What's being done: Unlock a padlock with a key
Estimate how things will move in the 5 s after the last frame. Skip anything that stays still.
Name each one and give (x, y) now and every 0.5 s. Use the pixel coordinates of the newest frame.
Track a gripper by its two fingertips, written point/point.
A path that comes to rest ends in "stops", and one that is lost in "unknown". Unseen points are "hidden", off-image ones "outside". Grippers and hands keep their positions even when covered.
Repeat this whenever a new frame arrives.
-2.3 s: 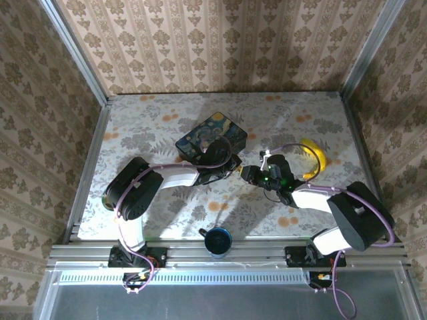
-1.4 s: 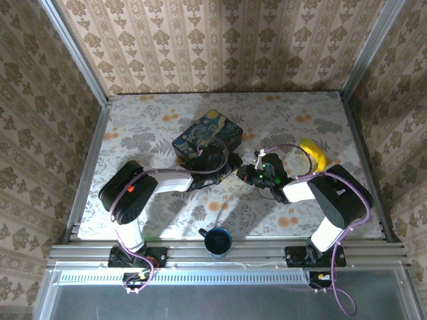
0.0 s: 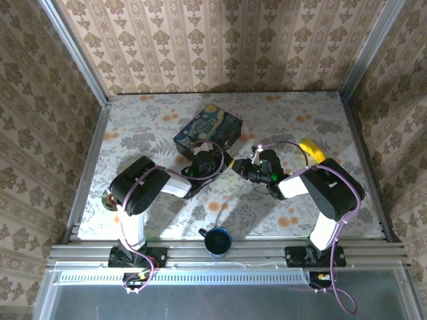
small key: (235, 167) (233, 167) (230, 173) (226, 178) hidden hidden hidden (230, 166) (230, 166) (229, 166) (226, 165)
robot's left gripper: (231, 157)/(232, 156) (224, 161)/(225, 160) (222, 164)/(223, 163) (223, 165)/(224, 163) (223, 166)/(225, 164) (222, 164)/(224, 162) (223, 162)/(225, 160) (225, 161)/(226, 159) (224, 170)/(230, 161) (217, 171)/(229, 156) (193, 153)/(213, 146)
robot's right gripper: (233, 163)/(233, 163) (236, 163)/(243, 165) (239, 177)/(247, 175) (226, 178)/(233, 173) (223, 171)/(229, 166) (224, 165)/(225, 163) (225, 163)/(225, 163) (227, 161)/(227, 161) (232, 158)/(232, 158) (234, 157)/(236, 161) (234, 153)/(242, 156)

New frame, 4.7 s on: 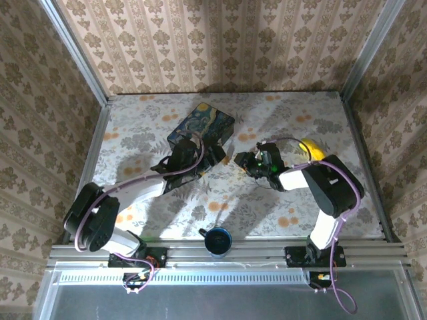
brass padlock: (225, 157) (223, 155) (223, 154) hidden hidden hidden hidden (222, 149) stops
robot's left gripper: (211, 166)/(225, 153) (179, 148)/(202, 143) (170, 153)/(192, 147) (170, 151)/(189, 145) (172, 147)/(185, 142) (171, 147)/(184, 142) (168, 142)/(188, 138) (171, 142)/(192, 140) (173, 143)/(194, 142) stops
robot's right gripper: (236, 158)/(241, 162) (227, 152)/(239, 153) (224, 161)/(238, 158) (222, 158)/(234, 156) (222, 158)/(234, 155) (223, 155)/(227, 154) (225, 152)/(225, 152) (224, 152)/(225, 152) (223, 151)/(224, 151) (222, 150)/(222, 150) (223, 148)/(223, 148)

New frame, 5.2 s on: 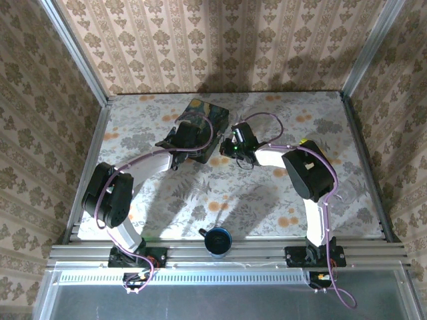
brass padlock: (223, 145) (223, 145) (222, 142) (223, 137) (228, 134) (231, 139) (241, 151) (250, 160) stops
small key: hidden (223, 156) (220, 152) (219, 146) (223, 143) (226, 147) (238, 161) (248, 171) stops
robot's left gripper: (176, 144)/(197, 143) (176, 144)/(196, 143) (177, 144)/(197, 143) (177, 144)/(197, 143) (178, 145)/(197, 144) (176, 146)/(195, 144) (170, 149)/(190, 147) (165, 146)/(186, 143) (158, 149)/(180, 142) (159, 150)/(179, 139) (169, 149)/(185, 139)
robot's right gripper: (223, 146)/(224, 147) (225, 146)/(225, 146) (222, 144)/(223, 144) (223, 138)/(224, 138) (228, 133)/(228, 134) (230, 136)/(230, 136) (237, 146)/(238, 147) (248, 162)/(250, 163) (251, 148)/(262, 150) (229, 110)/(243, 113) (214, 110)/(223, 111)

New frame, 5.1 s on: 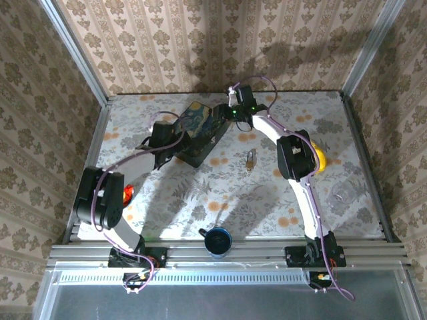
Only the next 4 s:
Starry Night tin box: (197, 134) (206, 140) (208, 143) stops
robot's left gripper: (172, 147)/(187, 137) (179, 137)/(193, 130) (181, 136)/(196, 130) (158, 122)/(178, 114) (120, 158)/(145, 152) (119, 160)/(143, 157) (130, 156)/(153, 156) (130, 146)/(153, 146) (130, 148)/(153, 148)
robot's right gripper: (215, 112)/(222, 113) (231, 131)/(237, 132) (232, 138)/(239, 140) (235, 135)/(257, 137) (275, 149)/(300, 153) (282, 143)/(308, 145) (297, 144)/(322, 147) (299, 147)/(323, 151) (286, 145)/(309, 144)

